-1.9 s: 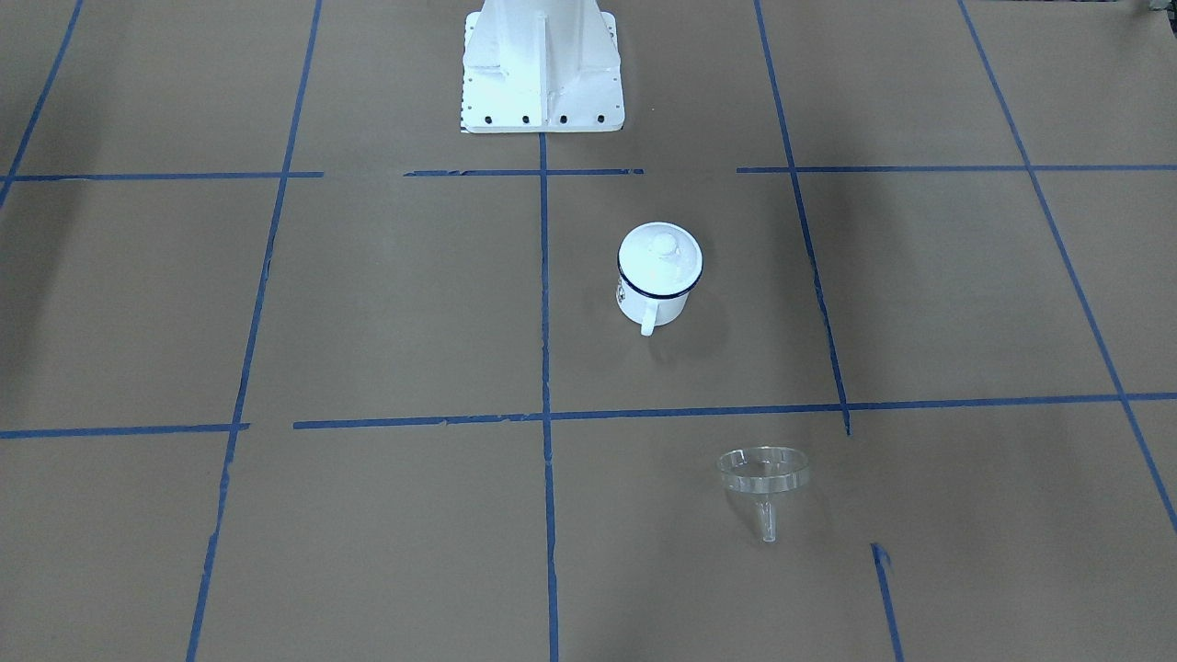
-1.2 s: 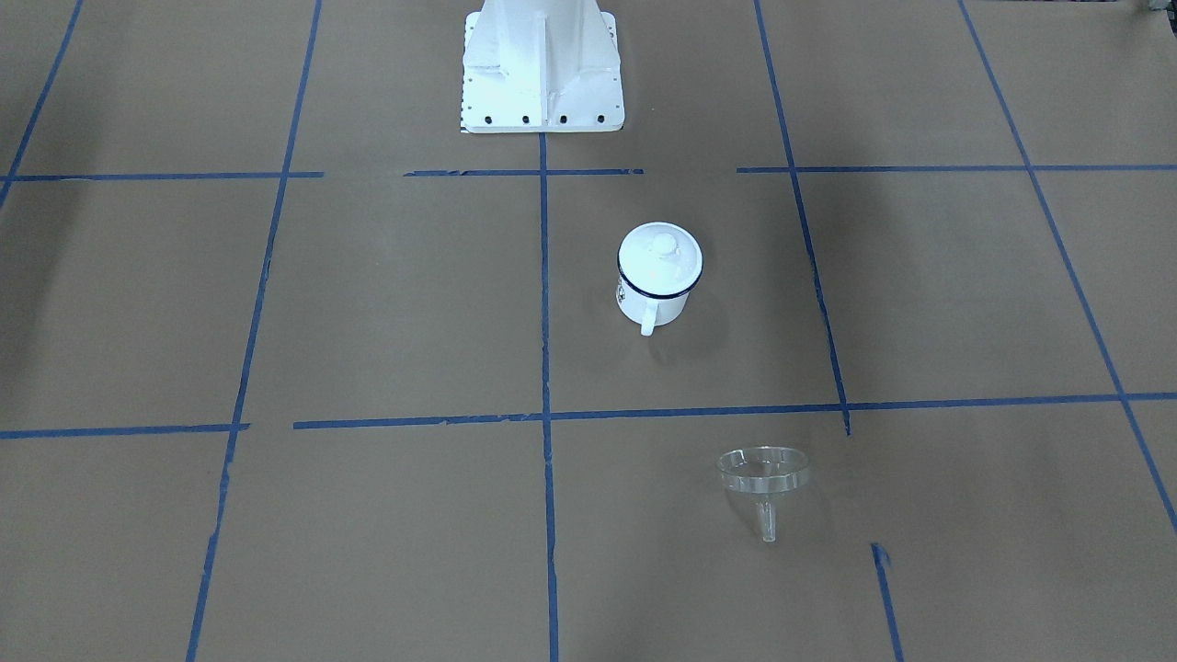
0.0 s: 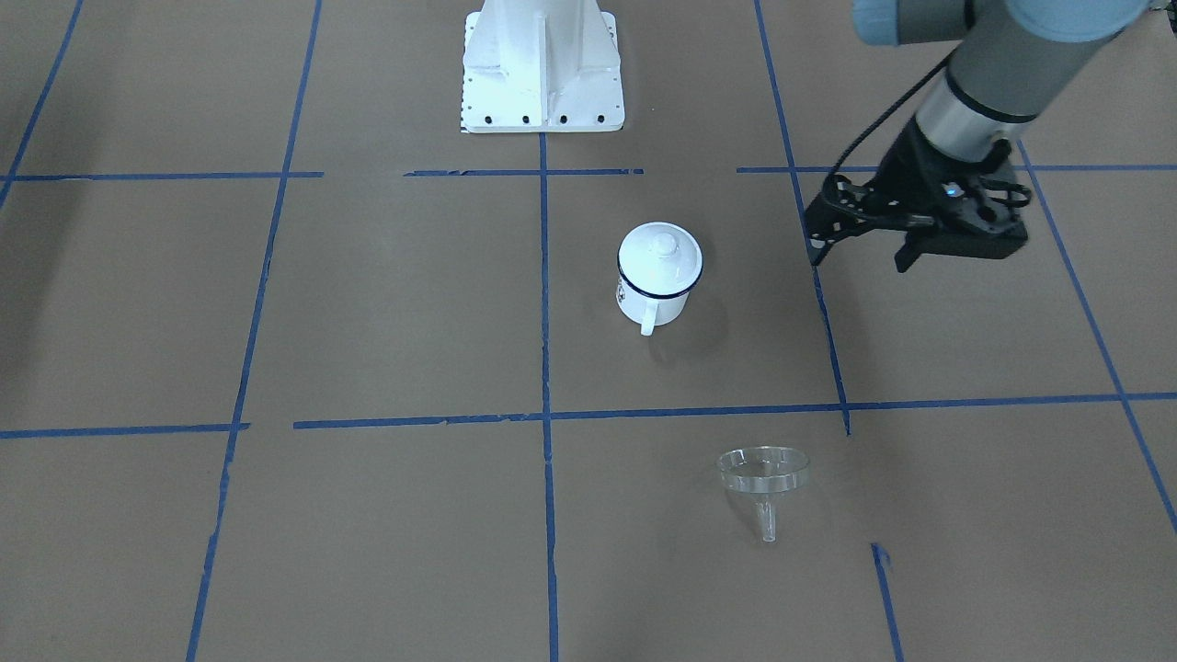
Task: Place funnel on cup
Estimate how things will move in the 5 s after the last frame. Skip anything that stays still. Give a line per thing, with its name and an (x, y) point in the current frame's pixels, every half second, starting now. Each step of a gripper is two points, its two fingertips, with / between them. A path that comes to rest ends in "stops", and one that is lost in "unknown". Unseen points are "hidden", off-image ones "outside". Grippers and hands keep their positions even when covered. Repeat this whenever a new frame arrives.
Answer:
white round lid: (660, 256) (660, 256) (660, 256) (660, 256) (660, 256) (661, 256) (706, 258) (750, 260) (779, 281) (785, 302) (780, 304)
robot's left gripper: (898, 268)/(820, 261) (763, 246)/(690, 245) (705, 240)/(641, 242) (691, 243)/(639, 246) (684, 246)/(646, 249) (676, 245)/(650, 247) (686, 222)/(660, 223) (766, 223)/(741, 224) (798, 275)/(775, 276) (805, 292)/(781, 293) (820, 286)/(759, 289)

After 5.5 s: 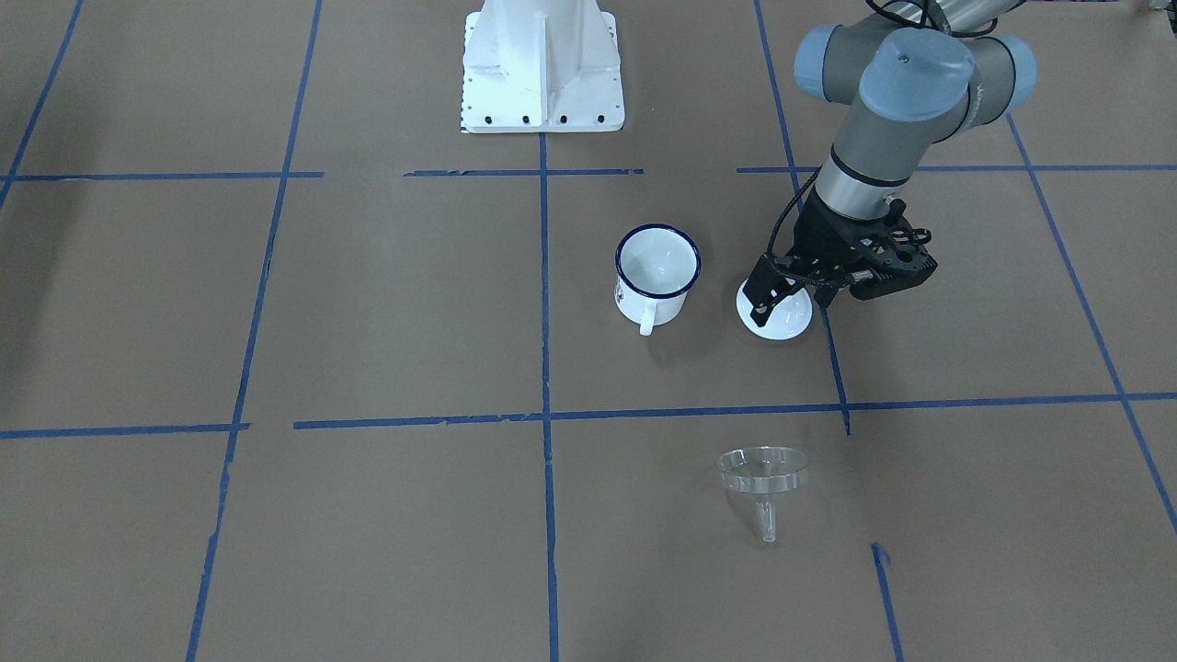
clear funnel: (763, 484) (763, 484) (764, 479) (766, 474) (767, 470) (787, 435) (808, 386) (812, 303) (734, 261) (667, 225) (666, 230)
robot's left gripper: (816, 306)/(758, 322) (766, 354)/(732, 394) (756, 414)/(737, 460) (759, 445)/(743, 487) (753, 472)/(745, 491) (751, 480)/(750, 484) (782, 385)/(779, 387) (750, 269)/(746, 271) (649, 210)/(644, 211) (623, 225)/(618, 226) (622, 228)/(617, 230)

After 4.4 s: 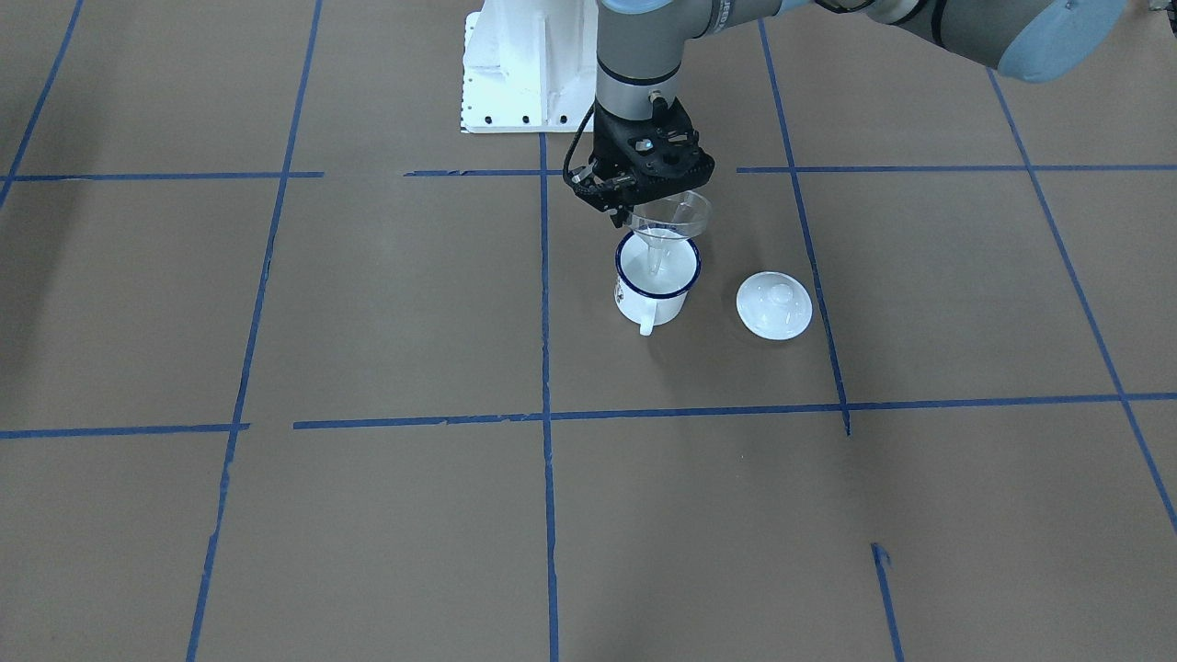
clear funnel: (668, 224) (666, 229) (663, 240) (660, 249) stops
robot's left gripper: (624, 223)/(619, 224) (622, 228)/(617, 230) (624, 227)/(619, 228) (637, 221)/(605, 230) (657, 206)/(590, 222) (742, 231)/(665, 233) (1026, 298)/(938, 290) outside outside outside outside

